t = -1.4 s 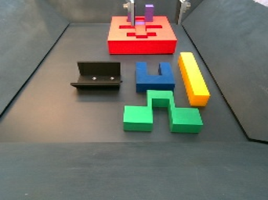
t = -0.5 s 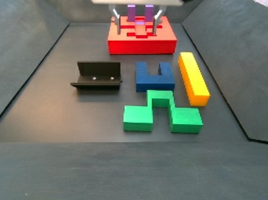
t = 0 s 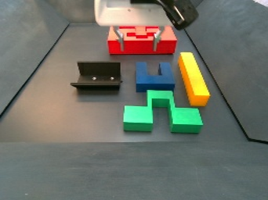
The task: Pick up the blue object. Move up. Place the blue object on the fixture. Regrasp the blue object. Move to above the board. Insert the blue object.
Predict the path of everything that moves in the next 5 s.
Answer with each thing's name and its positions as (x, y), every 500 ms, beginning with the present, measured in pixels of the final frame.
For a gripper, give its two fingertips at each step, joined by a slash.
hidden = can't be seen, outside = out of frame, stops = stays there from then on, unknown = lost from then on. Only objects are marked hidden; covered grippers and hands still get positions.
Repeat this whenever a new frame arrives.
blue U-shaped block: (155, 78) (155, 78) (155, 78) (155, 78) (155, 78) (155, 77) (154, 77) (153, 76) (152, 76) (154, 70) (155, 63)
gripper: (122, 48)/(151, 49) (127, 53)/(156, 54) (128, 58)/(156, 58) (125, 64)/(152, 64) (125, 68)/(152, 68) (131, 70)/(148, 69) (132, 69)/(144, 69) (133, 68)/(145, 68) (133, 68)/(145, 68) (133, 55)/(146, 55) (133, 55)/(146, 55)

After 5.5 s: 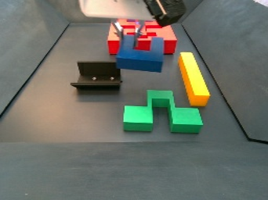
blue U-shaped block: (140, 54) (121, 47) (105, 47) (92, 48) (85, 48) (82, 45) (78, 43) (84, 40) (85, 49) (87, 55) (89, 58)
gripper: (120, 43)/(134, 44) (103, 30)/(118, 33) (88, 23)/(103, 28) (75, 22)/(90, 27) (65, 29)/(80, 33) (60, 31)/(76, 34) (56, 24)/(73, 27) (62, 24)/(78, 25) (62, 32)/(77, 34) (66, 37)/(80, 38) (69, 44)/(83, 45)

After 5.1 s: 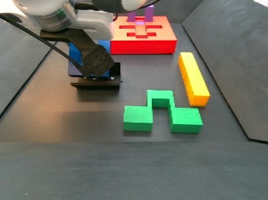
blue U-shaped block: (89, 59) (94, 61) (95, 65) stops
gripper: (69, 44)/(83, 45) (75, 45)/(88, 47) (70, 48)/(95, 50) (63, 39)/(95, 42) (63, 30)/(95, 27) (68, 28)/(98, 21) (73, 24)/(102, 18) (75, 19)/(101, 13) (65, 17)/(91, 18) (65, 23)/(94, 24) (70, 26)/(100, 25)

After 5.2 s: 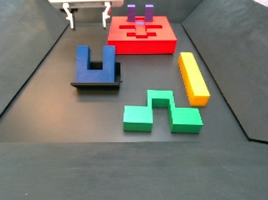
blue U-shaped block: (95, 66) (95, 66) (95, 66) (95, 66) (95, 66) (96, 64) (97, 63) (93, 57) (87, 30) (81, 1) hidden
gripper: (73, 29)/(103, 28) (73, 44)/(102, 42) (68, 47)/(98, 45) (69, 54)/(98, 52) (68, 56)/(97, 54) (76, 54)/(89, 53) (77, 53)/(90, 52) (76, 54)/(90, 53) (66, 20)/(81, 19) outside outside

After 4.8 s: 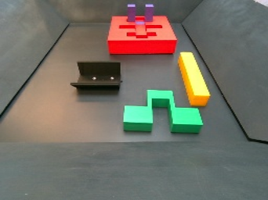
blue U-shaped block: hidden hidden hidden hidden hidden hidden (133, 0) (131, 5) (134, 8) (135, 10) (140, 15)
gripper: outside outside outside outside outside outside outside outside outside outside (120, 3)/(132, 4)

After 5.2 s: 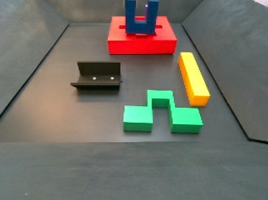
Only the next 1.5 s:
blue U-shaped block: (142, 18) (143, 20) (142, 22) (143, 25)
gripper: (123, 5)/(135, 6) (125, 9)/(136, 9) (124, 11)/(136, 11) (126, 14)/(137, 14)

